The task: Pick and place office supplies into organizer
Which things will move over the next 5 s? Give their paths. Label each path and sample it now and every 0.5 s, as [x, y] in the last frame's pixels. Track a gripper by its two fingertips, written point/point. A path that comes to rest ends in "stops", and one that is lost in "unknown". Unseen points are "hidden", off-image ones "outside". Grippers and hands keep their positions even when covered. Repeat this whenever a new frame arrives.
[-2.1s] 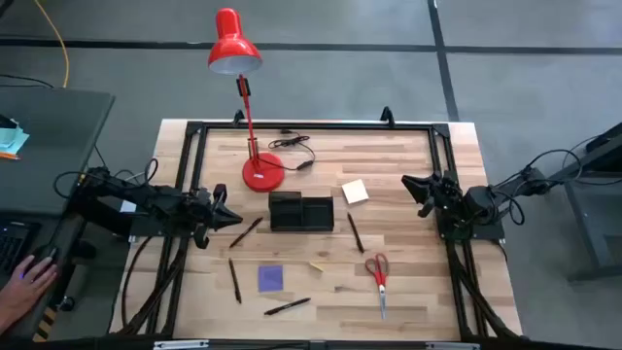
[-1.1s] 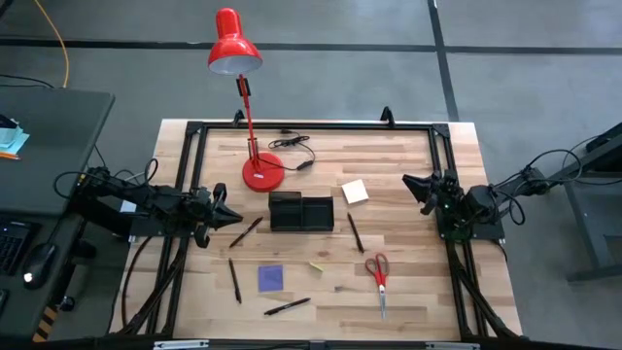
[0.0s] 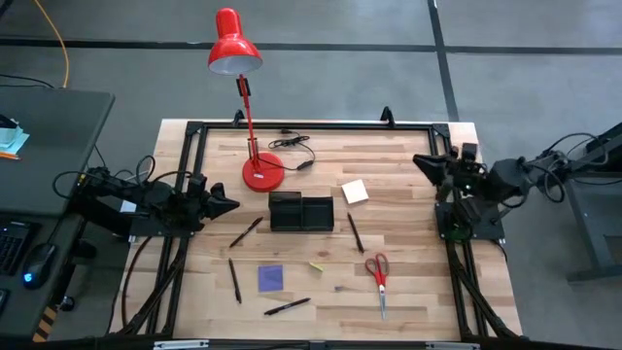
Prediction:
robot's left gripper: [240, 206]/[239, 206] [237, 207]/[237, 207] [234, 227]/[234, 227] [243, 256]/[243, 256] [256, 253]/[254, 264] [260, 244]/[259, 256] [270, 251]/[270, 260] [273, 250]/[273, 260] stops
robot's right gripper: [409, 160]/[410, 158] [385, 179]/[387, 176] [348, 201]/[350, 198] [342, 208]/[344, 204] [342, 201]/[344, 197] [342, 197]/[344, 192] stops

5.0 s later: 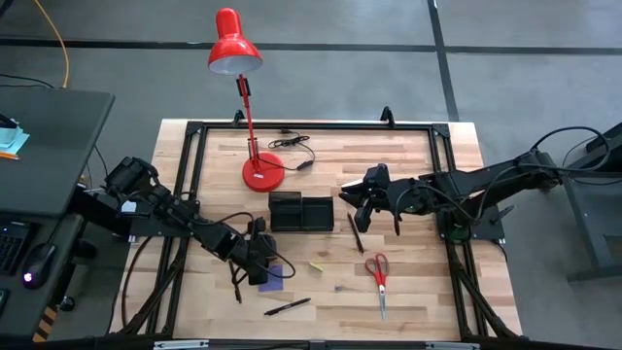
robot's left gripper: [276, 249]/[276, 258] [276, 249]/[276, 256] [276, 251]/[276, 254] [276, 251]/[276, 254] [275, 251]/[275, 255] [275, 251]/[275, 255] [275, 251]/[275, 255] [276, 254]/[276, 254] [277, 249]/[277, 250] [282, 227]/[282, 227] [284, 220]/[284, 220]

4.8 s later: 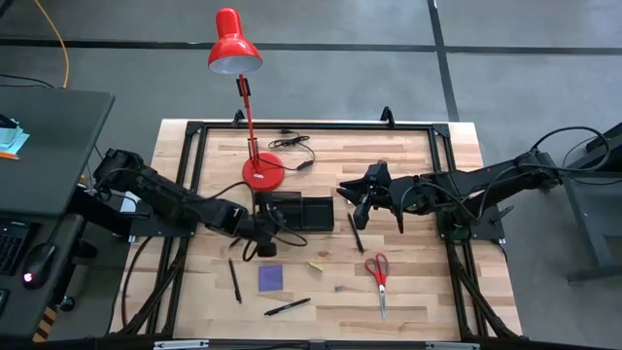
robot's left gripper: [284, 221]/[284, 221] [283, 216]/[283, 216] [283, 217]/[283, 217] [282, 216]/[282, 222] [262, 215]/[263, 216] [230, 219]/[231, 220] [220, 233]/[221, 234] [229, 229]/[235, 237] [240, 223]/[245, 232] stops

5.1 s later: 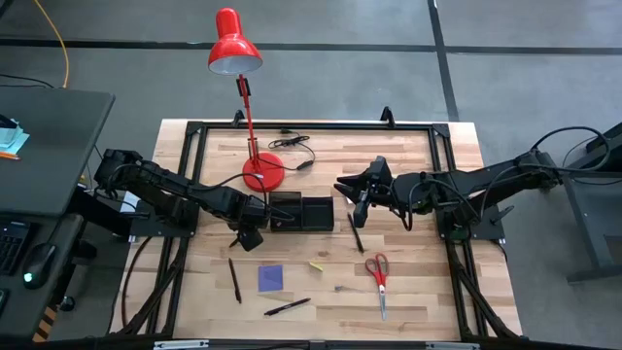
robot's left gripper: [243, 224]/[248, 232] [241, 226]/[246, 235] [237, 227]/[243, 236] [239, 230]/[243, 238] [240, 232]/[243, 236] [236, 229]/[240, 234] [237, 230]/[239, 235] [235, 232]/[238, 237] [236, 235]/[236, 236] stops

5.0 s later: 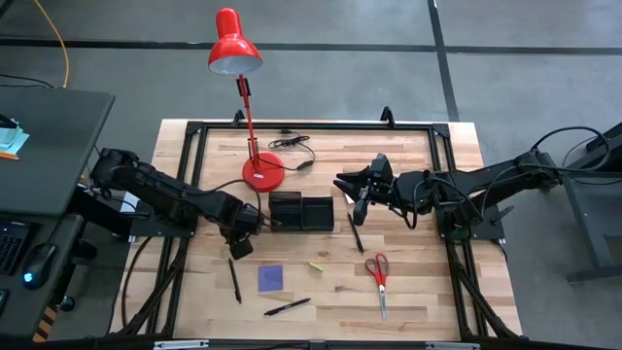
black pen: [245, 232] [245, 233] [264, 206] [293, 189] [292, 192] [286, 199] stops
robot's left gripper: [237, 238]/[237, 238] [234, 239]/[234, 239] [271, 208]/[271, 209] [288, 193]/[288, 194] [289, 193]/[289, 194] [292, 195]/[294, 201] [281, 188]/[281, 194] [247, 238]/[246, 241] [228, 278]/[227, 280] [223, 285]/[223, 288] [226, 275]/[218, 286]
robot's right gripper: [334, 181]/[336, 176] [334, 181]/[336, 176] [334, 180]/[336, 175] [333, 177]/[336, 173] [333, 176]/[336, 171] [333, 176]/[336, 171] [333, 177]/[335, 172] [332, 183]/[334, 178] [335, 205]/[336, 202] [354, 231]/[356, 229] [350, 244]/[355, 241]

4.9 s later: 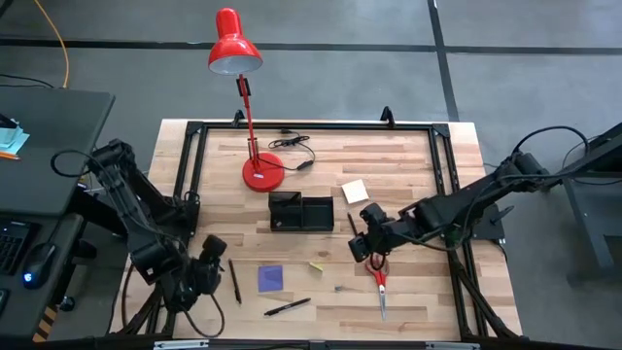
black pen: [235, 280] [235, 280] [235, 280] [235, 280] [235, 280] [235, 280] [235, 280] [236, 280] [236, 280] [242, 275] [248, 270]
robot's left gripper: [223, 272]/[216, 283] [230, 286]/[223, 292] [240, 277]/[234, 282] [238, 278]/[231, 281] [237, 279]/[230, 281] [236, 277]/[229, 280] [238, 276]/[231, 278] [239, 274]/[232, 277] [236, 275]/[234, 276] [235, 277]/[235, 277] [242, 282]/[241, 282]

